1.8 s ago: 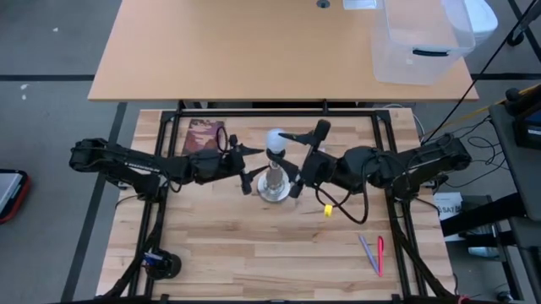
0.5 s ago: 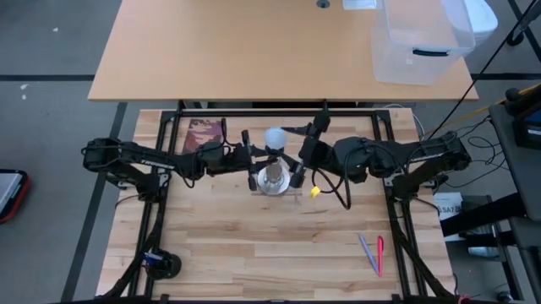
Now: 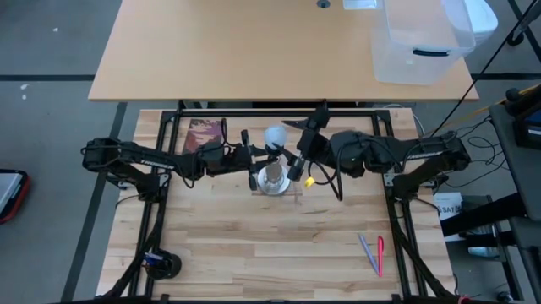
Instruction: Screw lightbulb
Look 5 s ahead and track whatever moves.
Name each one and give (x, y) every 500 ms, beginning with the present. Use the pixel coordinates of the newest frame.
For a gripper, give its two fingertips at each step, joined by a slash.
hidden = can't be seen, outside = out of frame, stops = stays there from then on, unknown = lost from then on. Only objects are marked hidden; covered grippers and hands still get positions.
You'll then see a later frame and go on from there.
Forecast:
white lightbulb: (276, 137) (274, 137) (274, 140) (272, 152) (270, 150) (273, 141) (269, 127) (268, 126) (268, 127) (266, 132) (268, 135)
robot's left gripper: (276, 152)/(277, 157) (276, 152)/(277, 157) (277, 156)/(277, 161) (277, 165)/(277, 170) (277, 166)/(277, 171) (277, 161)/(277, 165) (274, 148)/(275, 152) (274, 147)/(275, 151) (274, 147)/(275, 151) (274, 150)/(276, 154) (276, 154)/(277, 158)
robot's right gripper: (273, 141)/(283, 121) (267, 143)/(276, 122) (266, 149)/(271, 129) (267, 163)/(267, 141) (265, 160)/(264, 136) (265, 147)/(271, 119) (266, 137)/(282, 115) (258, 134)/(277, 116) (257, 130)/(276, 114) (256, 135)/(270, 119) (263, 146)/(270, 126)

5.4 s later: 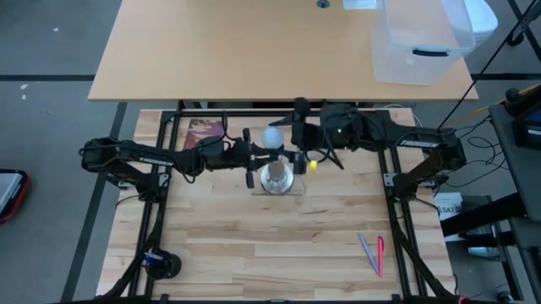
white lightbulb: (272, 138) (278, 142) (283, 146) (282, 142) (283, 138) (285, 137) (286, 136) (287, 135) (285, 131) (283, 127) (280, 131)
robot's left gripper: (277, 157)/(277, 161) (276, 160)/(276, 163) (275, 161)/(275, 161) (275, 159)/(275, 159) (275, 155)/(275, 156) (274, 157)/(274, 160) (275, 148)/(276, 161) (289, 148)/(290, 163) (292, 151)/(292, 155) (289, 150)/(289, 154) (285, 153)/(285, 157)
robot's right gripper: (269, 151)/(269, 130) (277, 157)/(270, 137) (288, 157)/(276, 139) (282, 152)/(271, 133) (275, 152)/(265, 127) (283, 152)/(281, 124) (294, 161)/(294, 132) (295, 167)/(296, 138) (290, 165)/(295, 138) (284, 161)/(291, 134) (285, 150)/(296, 126)

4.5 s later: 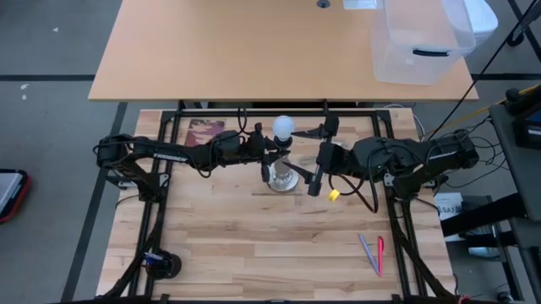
white lightbulb: (283, 127) (280, 131) (278, 131) (277, 131) (279, 133) (281, 136) (282, 135) (281, 141) (273, 153) (273, 148) (273, 142)
silver lamp base with socket: (282, 166) (282, 168) (281, 168) (281, 167) (282, 169) (282, 171) (280, 172) (277, 177) (276, 186) stops
bundled power cord with tag: (322, 157) (322, 157) (322, 157) (322, 157) (322, 157) (322, 158) (321, 161) (319, 166) (317, 174) stops
robot's left gripper: (289, 150)/(289, 154) (285, 153)/(285, 157) (285, 151)/(286, 156) (285, 151)/(286, 155) (286, 156)/(286, 160) (286, 158)/(286, 162) (285, 158)/(285, 162) (285, 162)/(284, 166) (283, 171)/(282, 175) (284, 169)/(283, 173) (284, 166)/(283, 170)
robot's right gripper: (284, 161)/(291, 134) (285, 150)/(296, 126) (276, 138)/(290, 118) (266, 137)/(280, 117) (269, 141)/(277, 122) (277, 145)/(277, 124) (281, 146)/(275, 126) (281, 152)/(272, 132) (275, 165)/(263, 145) (269, 151)/(261, 127) (269, 146)/(264, 120)

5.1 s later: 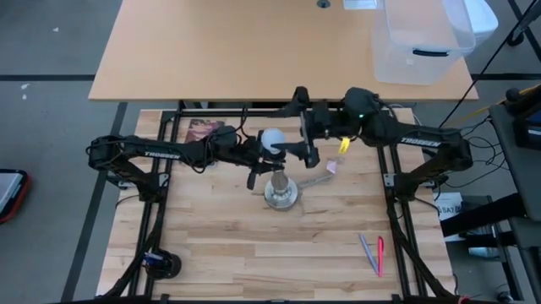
white lightbulb: (273, 141) (274, 140) (275, 139) (275, 139) (272, 140) (273, 144) (276, 148) (281, 147) (278, 157) (275, 159) (273, 153)
robot's left gripper: (284, 164)/(283, 169) (286, 162)/(286, 166) (286, 159)/(286, 163) (286, 159)/(286, 163) (285, 159)/(286, 163) (285, 161)/(286, 165) (286, 163)/(286, 168) (286, 166)/(285, 170) (285, 176)/(283, 180) stops
robot's right gripper: (271, 143)/(267, 115) (277, 150)/(284, 122) (270, 149)/(284, 126) (263, 145)/(279, 125) (261, 147)/(271, 129) (262, 157)/(264, 137) (274, 164)/(265, 145) (281, 159)/(269, 142) (279, 173)/(263, 158) (276, 176)/(259, 161) (269, 169)/(253, 150)

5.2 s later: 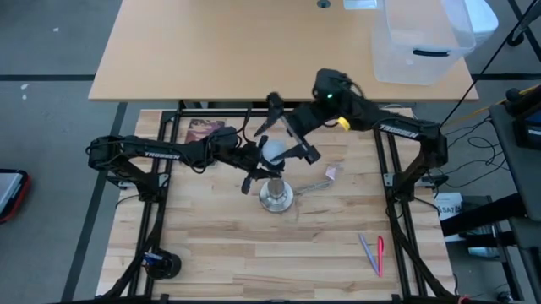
white lightbulb: (274, 151) (276, 143) (276, 140) (276, 137) (276, 138) (276, 139) (277, 146) (275, 148) (274, 149) (276, 149) (272, 155)
robot's left gripper: (282, 173)/(281, 177) (284, 165)/(284, 169) (285, 161)/(284, 166) (285, 158)/(285, 162) (284, 158)/(285, 162) (284, 161)/(284, 165) (284, 166)/(283, 170) (282, 173)/(281, 177) (281, 175)/(280, 179) (281, 177)/(279, 181) (279, 180)/(277, 184)
robot's right gripper: (271, 159)/(255, 136) (278, 137)/(277, 109) (284, 142)/(286, 118) (277, 144)/(281, 121) (268, 146)/(273, 124) (270, 149)/(271, 130) (277, 159)/(270, 140) (276, 164)/(264, 148) (278, 160)/(264, 144) (279, 159)/(264, 144) (282, 161)/(266, 146)

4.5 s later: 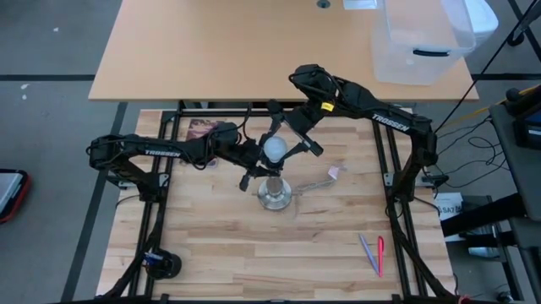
white lightbulb: (276, 149) (272, 155) (269, 160) (270, 155) (276, 149) (280, 137) (279, 128) stops
silver lamp base with socket: (275, 186) (273, 188) (270, 191) (270, 189) (273, 187) (278, 176) (277, 168) stops
bundled power cord with tag: (319, 181) (317, 184) (315, 187) (315, 187) (315, 187) (325, 173) (329, 165) stops
robot's left gripper: (281, 177)/(279, 181) (279, 180)/(277, 184) (277, 183)/(275, 187) (277, 182)/(275, 185) (282, 172)/(281, 176) (285, 157)/(285, 161) (283, 148)/(284, 152) stops
robot's right gripper: (279, 159)/(264, 144) (282, 161)/(266, 146) (275, 173)/(257, 158) (267, 172)/(248, 151) (272, 144)/(262, 115) (274, 136)/(277, 110) (275, 137)/(285, 113) (275, 139)/(287, 118) (269, 138)/(280, 117) (267, 138)/(274, 121) (269, 143)/(270, 125)

